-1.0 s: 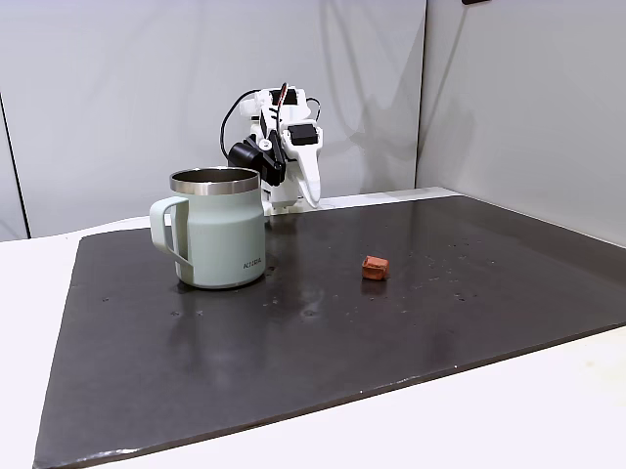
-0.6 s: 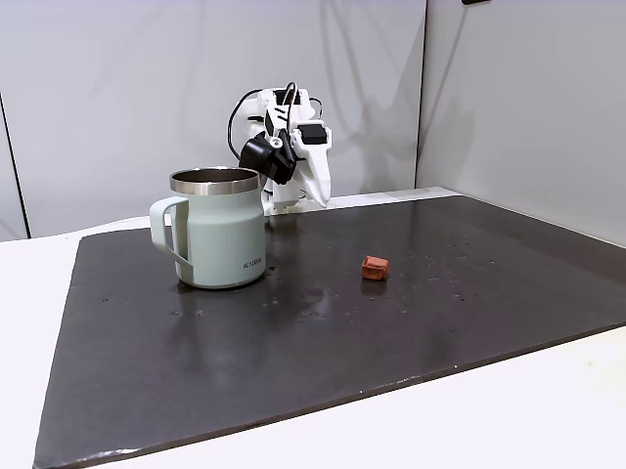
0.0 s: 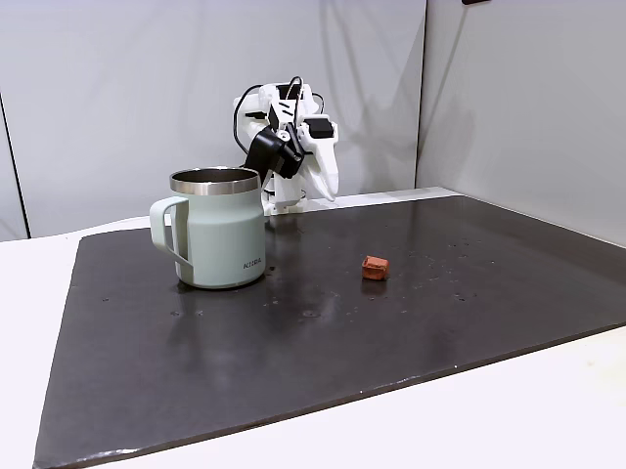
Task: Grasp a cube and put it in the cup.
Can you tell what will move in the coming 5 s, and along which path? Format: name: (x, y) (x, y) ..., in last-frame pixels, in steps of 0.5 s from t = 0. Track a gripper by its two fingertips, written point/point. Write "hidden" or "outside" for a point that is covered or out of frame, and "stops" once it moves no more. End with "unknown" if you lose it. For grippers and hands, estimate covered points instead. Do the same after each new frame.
gripper: (331, 201)/(331, 201) (357, 147)/(357, 147) (358, 169)/(358, 169) (378, 189)/(378, 189) (373, 212)/(373, 212) (370, 220)/(365, 221) (368, 224)/(356, 227) (376, 247)/(368, 255) (386, 259)/(383, 271) (385, 266)/(384, 278) (380, 267)/(378, 279)

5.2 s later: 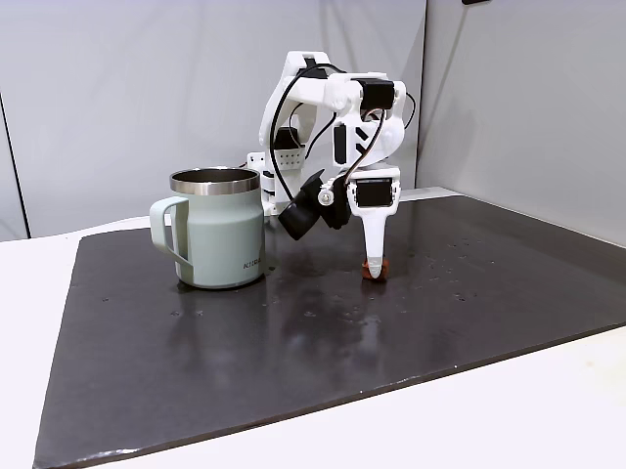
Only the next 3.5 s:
small red-orange cube: (376, 268) (385, 247) (396, 213) (405, 137) (378, 118) (319, 130) (259, 143) (211, 152)
gripper: (380, 269)/(378, 279) (380, 269)/(379, 273) (401, 222)/(402, 224) (409, 145)/(409, 141) (371, 124)/(369, 119) (258, 111)/(252, 105) (219, 146)/(212, 144) (213, 162)/(206, 162)

